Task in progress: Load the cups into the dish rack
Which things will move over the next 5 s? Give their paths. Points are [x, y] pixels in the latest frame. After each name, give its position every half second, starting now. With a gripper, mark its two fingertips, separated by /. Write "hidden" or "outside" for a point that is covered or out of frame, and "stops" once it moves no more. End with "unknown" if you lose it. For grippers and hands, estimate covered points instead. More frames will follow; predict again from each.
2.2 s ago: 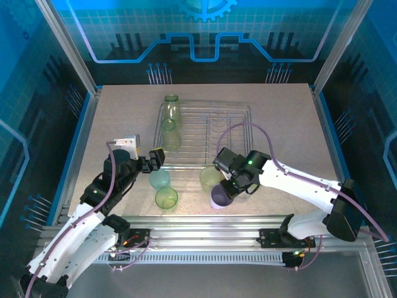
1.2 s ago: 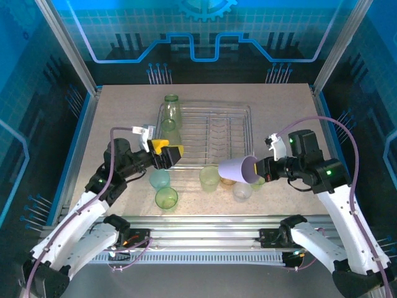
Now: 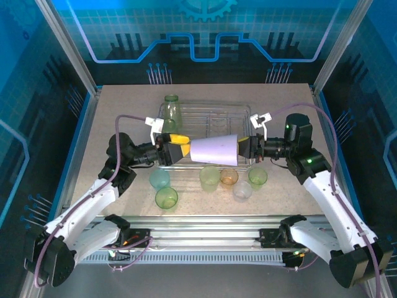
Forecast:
lavender plastic cup: [215, 150] [212, 149] [208, 147] [207, 145] [203, 145] [201, 146] [202, 147] [187, 132] [175, 143] [170, 150] [169, 152]
robot's left gripper: [189, 139]/[191, 147] [189, 141]/[192, 150] [201, 148]/[201, 158] [203, 148]/[202, 156] [203, 148]/[202, 157] [200, 147]/[200, 156] [199, 148]/[200, 154] [176, 137]/[188, 140] [162, 148]/[177, 152] [162, 151]/[176, 155] [162, 154]/[176, 158]
robot's right gripper: [231, 146]/[231, 146] [234, 144]/[234, 144] [226, 144]/[226, 144] [223, 142]/[223, 142] [220, 143]/[220, 142] [217, 144]/[217, 144] [215, 144]/[216, 144] [237, 144]/[243, 145] [242, 146]/[248, 147] stops

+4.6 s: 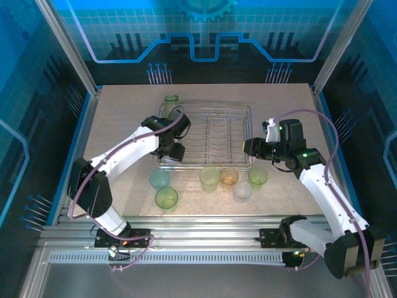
robot's left gripper: [162, 153]/[176, 157] [161, 153]/[176, 157] [157, 153]/[178, 158] [154, 140]/[177, 143] [145, 102]/[165, 98] [170, 93]/[185, 88] [174, 88]/[189, 83] [174, 93]/[189, 88] [171, 97]/[187, 92] [170, 99]/[185, 94] [169, 108]/[184, 102]
robot's right gripper: [244, 146]/[250, 147] [245, 145]/[251, 147] [245, 145]/[252, 147] [246, 146]/[252, 148] [246, 146]/[252, 148] [247, 149]/[253, 150] [248, 155]/[255, 156] stops

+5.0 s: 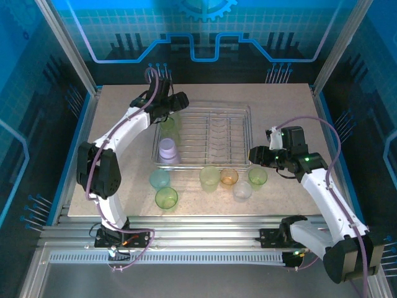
frosted pale green cup: [210, 179] [210, 179] [210, 179] [210, 179] [210, 179] [209, 180] [210, 168] [209, 156] [205, 148] stops
robot's left gripper: [169, 108]/[184, 102] [169, 106]/[184, 100] [153, 118]/[172, 115] [139, 147]/[159, 144] [136, 152]/[156, 148] [137, 153]/[157, 150] [138, 154]/[157, 151] [167, 145]/[178, 150] [195, 144]/[199, 155] [204, 146]/[206, 157] [204, 143]/[205, 154]
robot's right gripper: [249, 155]/[256, 156] [250, 155]/[257, 157] [229, 159]/[236, 157] [215, 168]/[223, 164] [213, 172]/[221, 168] [215, 173]/[218, 172] [216, 168]/[216, 168] [227, 149]/[227, 149] [223, 143]/[223, 143] stops

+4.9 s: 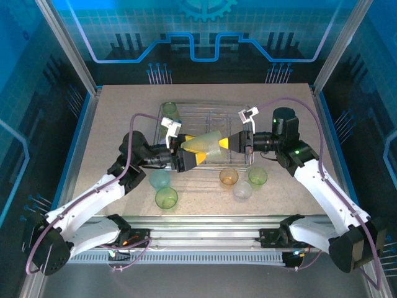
frosted pale green cup: [203, 147] [207, 145] [210, 145] [212, 145] [196, 127] [194, 124] [196, 122] [195, 122] [193, 122] stops
robot's left gripper: [204, 143]/[206, 154] [204, 142]/[205, 152] [202, 143]/[204, 151] [203, 145]/[205, 150] [183, 129]/[194, 131] [180, 126]/[193, 127] [185, 120]/[198, 123] [182, 119]/[195, 121] [182, 118]/[195, 121] [184, 120]/[196, 124] [185, 124]/[197, 128]
robot's right gripper: [221, 143]/[221, 143] [223, 141]/[223, 141] [226, 141]/[226, 141] [227, 141]/[229, 141] [252, 147]/[258, 149] [254, 159]/[260, 160] [251, 158]/[253, 158] [252, 156]/[252, 156] [251, 158]/[252, 158] [250, 159]/[250, 159] [248, 162]/[252, 161]

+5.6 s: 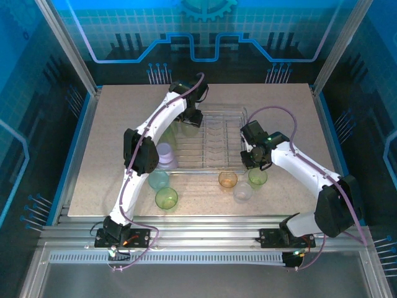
translucent green cup: [166, 199] [166, 199] [166, 199] [166, 199] [166, 199] [166, 199] [167, 199] [169, 200] [178, 192] [203, 158] [210, 139]
robot's left gripper: [182, 122]/[194, 125] [180, 119]/[198, 125] [180, 116]/[199, 122] [169, 119]/[191, 123] [133, 149]/[157, 146] [122, 160]/[144, 153] [120, 166]/[141, 157] [113, 171]/[133, 159] [116, 167]/[136, 156] [151, 147]/[165, 150] [173, 142]/[178, 148]
robot's right gripper: [248, 163]/[253, 162] [248, 163]/[252, 162] [249, 164]/[254, 162] [233, 162]/[240, 159] [192, 182]/[199, 178] [171, 194]/[178, 188] [174, 195]/[179, 191] [177, 193]/[178, 191] [182, 186]/[182, 186] [220, 149]/[220, 149] [223, 135]/[223, 135]

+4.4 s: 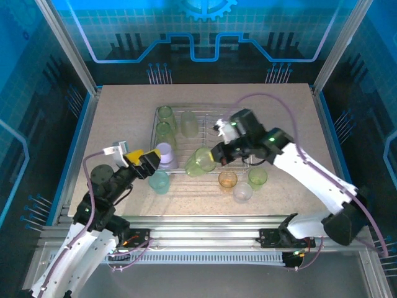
translucent green cup: [200, 162] [212, 140] [204, 138] [198, 138] [195, 140] [193, 138] [187, 129] [187, 130] [190, 133] stops
robot's left gripper: [142, 151]/[158, 150] [171, 144]/[177, 149] [181, 140]/[184, 147] [187, 140]/[189, 146] [191, 143]/[192, 148] [187, 141]/[191, 144] [173, 132]/[186, 129] [176, 134]/[192, 135] [180, 136]/[195, 140] stops
robot's right gripper: [211, 156]/[212, 156] [225, 137]/[225, 137] [216, 136]/[216, 136] [211, 135]/[211, 135] [206, 138]/[206, 138] [206, 138]/[209, 140] [236, 140]/[242, 142] [241, 149]/[247, 150] stops

